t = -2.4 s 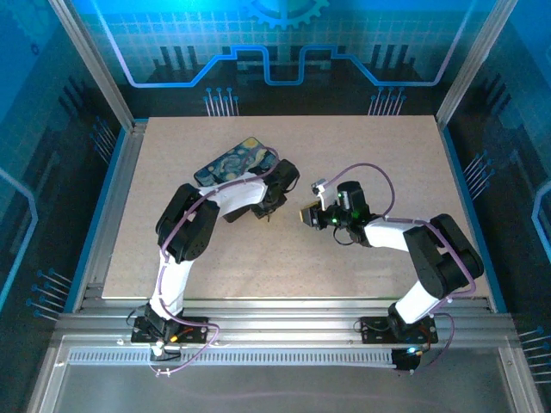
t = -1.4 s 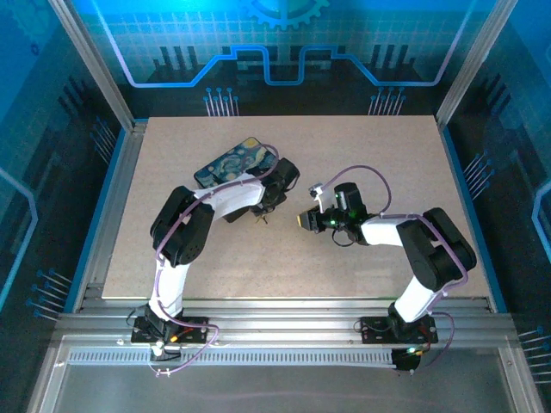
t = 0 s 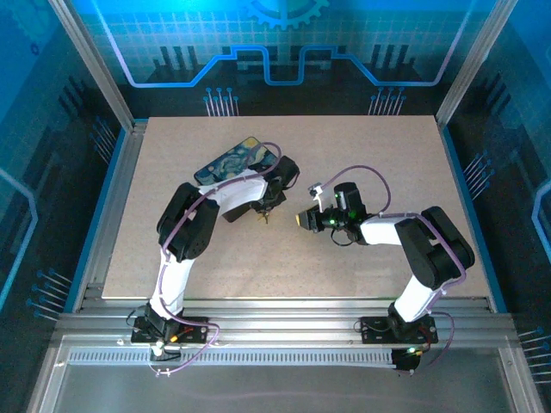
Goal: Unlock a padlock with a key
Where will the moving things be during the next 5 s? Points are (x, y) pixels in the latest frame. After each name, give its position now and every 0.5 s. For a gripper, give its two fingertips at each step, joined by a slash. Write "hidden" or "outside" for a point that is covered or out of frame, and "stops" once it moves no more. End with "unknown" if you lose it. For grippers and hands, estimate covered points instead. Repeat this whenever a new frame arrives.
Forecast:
Starry Night patterned box: (240, 178) (240, 176) (240, 175) (242, 173) (244, 172) (244, 172) (244, 172) (244, 172) (244, 172) (244, 170) (243, 167)
small black padlock: (261, 205) (262, 201) (263, 199) (264, 197) (264, 196) stops
small silver keys on a ring: (264, 217) (268, 212) (270, 209) (272, 207) (273, 206) (273, 206) (274, 206) (274, 206) (273, 205) (271, 202) (271, 200)
robot's right gripper: (299, 214)/(303, 213) (293, 211)/(295, 211) (280, 200)/(281, 201) (279, 200)/(281, 201) (277, 200)/(278, 201) (275, 197)/(275, 197) (278, 198)/(280, 200) (278, 199)/(280, 201) (277, 199)/(278, 200) (276, 197)/(276, 197) (275, 194)/(275, 194)

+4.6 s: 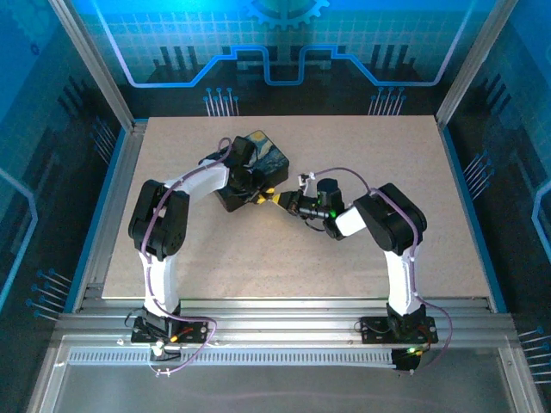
robot's right gripper: (276, 196)/(276, 196) (275, 194)/(276, 195) (290, 197)/(293, 198) (282, 202)/(288, 198) (283, 199)/(290, 193) (278, 196)/(285, 190) (276, 196)/(279, 194) (276, 194)/(278, 193) (273, 190)/(274, 191) (273, 189)/(278, 193) (277, 193)/(285, 187)

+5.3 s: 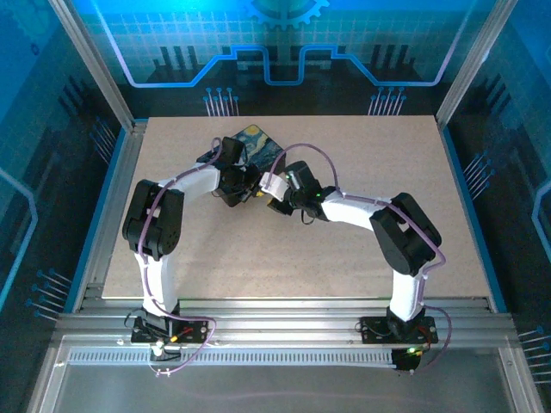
small silver keys on a ring: (270, 196) (270, 196) (270, 196) (272, 197) (272, 197) (267, 197) (263, 199) stops
robot's left gripper: (265, 187)/(265, 187) (265, 187)/(265, 187) (265, 187)/(265, 187) (265, 186)/(265, 186) (266, 186)/(266, 186) (261, 192)/(269, 182) (251, 200)/(261, 189) (241, 194)/(251, 181) (219, 175)/(232, 164) (190, 171)/(204, 162) (186, 161)/(200, 151)
robot's right gripper: (272, 198)/(278, 188) (275, 194)/(279, 186) (276, 192)/(279, 186) (275, 190)/(276, 189) (274, 191)/(275, 190) (274, 190)/(274, 190) (273, 192)/(275, 192) (272, 191)/(278, 191) (268, 187)/(277, 188) (262, 186)/(272, 187) (258, 184)/(267, 185)

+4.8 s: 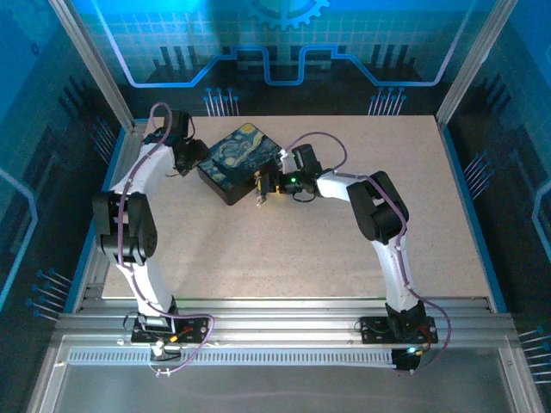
Starry Night patterned box: (240, 163) (239, 163) (239, 163) (239, 163) (242, 163) (250, 159) (256, 159) (259, 162) (261, 162) (261, 159) (260, 155)
small black padlock: (261, 187) (258, 187) (257, 187) (256, 188) (258, 189) (264, 184) (267, 185) (271, 189) (275, 189) (276, 184) (277, 177)
small silver keys on a ring: (260, 201) (257, 200) (255, 200) (253, 201) (255, 202) (256, 199) (258, 199) (262, 200) (267, 201) (269, 196) (270, 189)
robot's left gripper: (187, 162)/(201, 153) (185, 161)/(199, 151) (183, 161)/(198, 151) (183, 161)/(198, 151) (184, 164)/(198, 155) (190, 169)/(206, 161) (193, 171)/(209, 164) (214, 160)/(231, 155) (216, 164)/(230, 161) stops
robot's right gripper: (260, 184)/(270, 186) (255, 184)/(264, 186) (253, 189)/(261, 189) (257, 190)/(259, 190) (263, 192)/(264, 192) (271, 186)/(271, 187) (276, 184)/(276, 185) (275, 193)/(275, 193) (281, 193)/(281, 193) (281, 182)/(281, 182) (284, 177)/(285, 178)

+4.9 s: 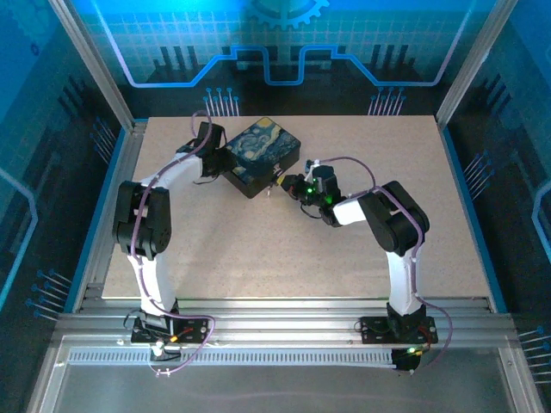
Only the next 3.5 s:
small black padlock: (276, 177) (278, 175) (285, 170) (291, 164) (296, 180) stops
small silver keys on a ring: (269, 189) (272, 188) (279, 181) (285, 174) (286, 185) stops
robot's left gripper: (218, 164)/(227, 161) (220, 164)/(227, 161) (221, 164)/(228, 162) (221, 164)/(228, 161) (215, 170)/(230, 164) (183, 176)/(211, 167) (163, 197)/(193, 195) (170, 193)/(199, 192)
robot's right gripper: (283, 178)/(284, 178) (286, 176)/(286, 176) (287, 163)/(288, 163) (299, 160)/(299, 160) (301, 176)/(307, 184) (321, 176)/(347, 181) (358, 199)/(388, 199) (359, 195)/(387, 194)

